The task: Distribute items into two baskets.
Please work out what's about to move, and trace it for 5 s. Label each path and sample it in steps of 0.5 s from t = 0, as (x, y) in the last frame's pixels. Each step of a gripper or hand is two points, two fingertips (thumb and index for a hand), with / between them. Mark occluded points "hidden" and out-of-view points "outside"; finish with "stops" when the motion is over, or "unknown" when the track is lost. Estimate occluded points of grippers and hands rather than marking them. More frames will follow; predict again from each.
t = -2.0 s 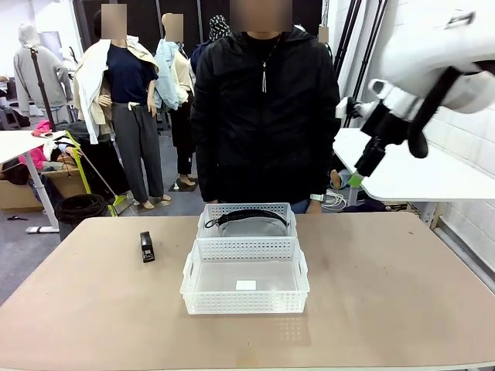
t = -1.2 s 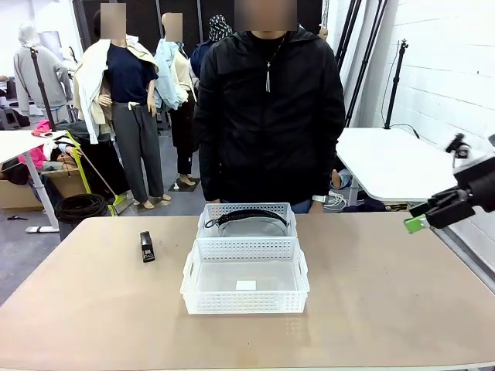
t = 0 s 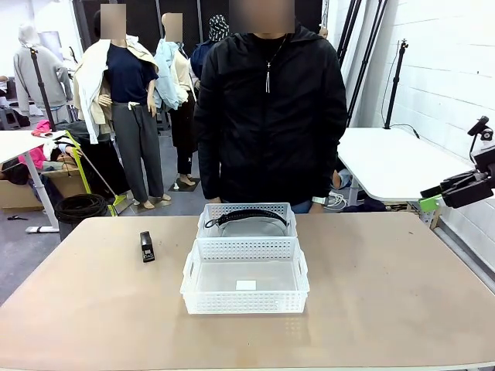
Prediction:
hand on the left: (220, 216)/(216, 226) (240, 195)/(234, 199) (209, 193)/(192, 203) (184, 192)/(159, 206) (184, 193)/(158, 206) (183, 194)/(158, 208) (186, 193)/(161, 207) (192, 193)/(167, 206) (195, 192)/(170, 205) stops
hand on the right: (308, 222)/(312, 232) (308, 222)/(312, 232) (304, 222)/(308, 232) (300, 221)/(303, 231) (295, 220)/(298, 230) (294, 223)/(298, 233) (297, 220)/(301, 230) (303, 220)/(307, 230) (306, 221)/(310, 231) stops
robot's left gripper: outside outside outside outside outside outside (37, 169)/(17, 173) (82, 172)/(60, 175) (116, 183)/(90, 185) (138, 192)/(109, 195) (148, 197)/(117, 200)

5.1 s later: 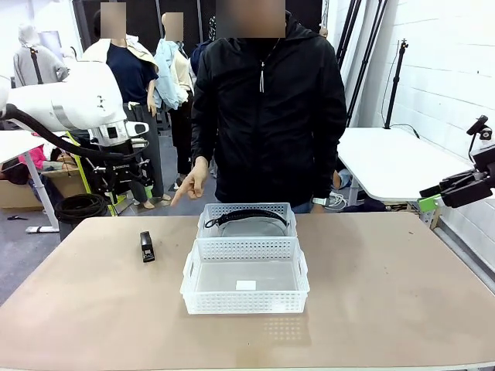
robot's left gripper: (149, 198)/(118, 202) (152, 202)/(119, 208) (152, 203)/(119, 208) (153, 204)/(121, 209) (166, 212)/(136, 219) (172, 219)/(143, 226) (167, 225)/(138, 231) (164, 232)/(135, 238) (166, 238)/(137, 245) (163, 240)/(136, 247) (158, 246)/(141, 250)

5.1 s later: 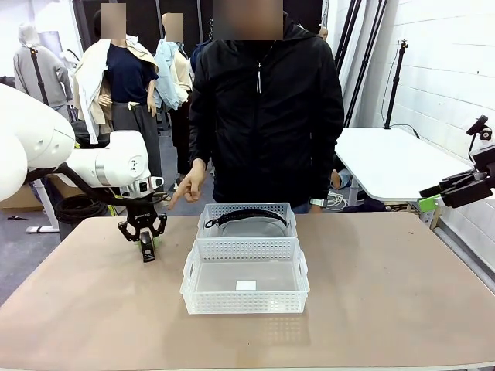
black stapler: (147, 247) (127, 235) (106, 224) (86, 213) (80, 200) (77, 192) (77, 193) (77, 193) (77, 193) (77, 193) (98, 194)
hand on the left: (194, 196)/(169, 209) (216, 182)/(196, 193) (237, 169)/(224, 177) (258, 156)/(251, 161) (263, 87)/(261, 87) (263, 80)/(260, 83) (256, 168)/(246, 183) (252, 188)/(240, 204) (248, 190)/(237, 206) stops
hand on the right: (307, 223)/(311, 233) (307, 222)/(311, 232) (307, 221)/(310, 231) (306, 220)/(310, 230) (306, 220)/(310, 230) (306, 219)/(310, 229) (305, 218)/(309, 228) (301, 217)/(305, 228) (296, 216)/(300, 227) stops
robot's left gripper: (156, 247)/(143, 250) (152, 247)/(142, 249) (118, 230)/(107, 232) (94, 214)/(83, 216) (85, 195)/(74, 196) (85, 191)/(75, 191) (85, 192)/(75, 192) (85, 192)/(75, 192) (85, 192)/(75, 192) (85, 192)/(75, 192) (104, 195)/(95, 195)

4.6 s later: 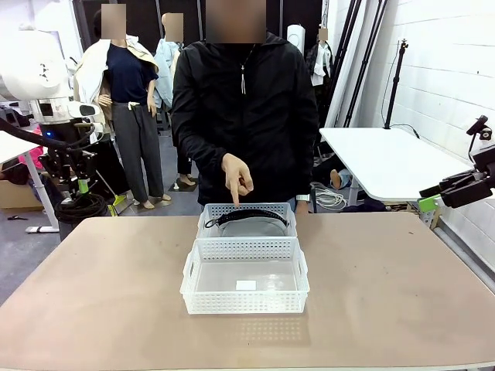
black stapler: (77, 193) (104, 194) (133, 203) (163, 213) (192, 223) (222, 237) (229, 252) (236, 267) (242, 280) (244, 286) (245, 286)
hand on the left: (248, 191)/(237, 206) (249, 192)/(238, 209) (253, 192)/(242, 209) (257, 193)/(246, 209) stops
hand on the right: (294, 219)/(298, 230) (295, 219)/(299, 230) (301, 219)/(305, 230) (306, 220)/(310, 230) (311, 220)/(315, 230) stops
robot's left gripper: (85, 192)/(75, 192) (110, 195)/(101, 195) (133, 194)/(126, 192) (163, 206)/(159, 203) (193, 229)/(190, 225) (220, 243)/(217, 238) (236, 257)/(234, 250) (239, 275)/(238, 267) (240, 289)/(240, 282) (241, 294)/(241, 286) (242, 287)/(242, 272)

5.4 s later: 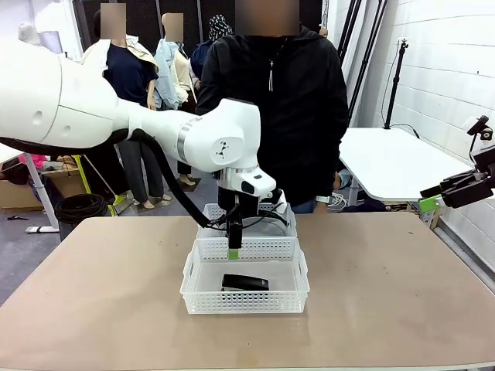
hand on the left: (255, 192)/(244, 208) (221, 193)/(213, 199) outside outside outside outside outside outside outside outside outside
robot's left gripper: (234, 260)/(233, 241) (234, 256)/(232, 236) (234, 256)/(232, 236) (234, 255)/(232, 235) (213, 207)/(204, 192) (156, 169)/(140, 160) (95, 157)/(70, 156) (71, 162)/(45, 169) (58, 176)/(38, 186) (60, 186)/(49, 191) (60, 190)/(50, 194)

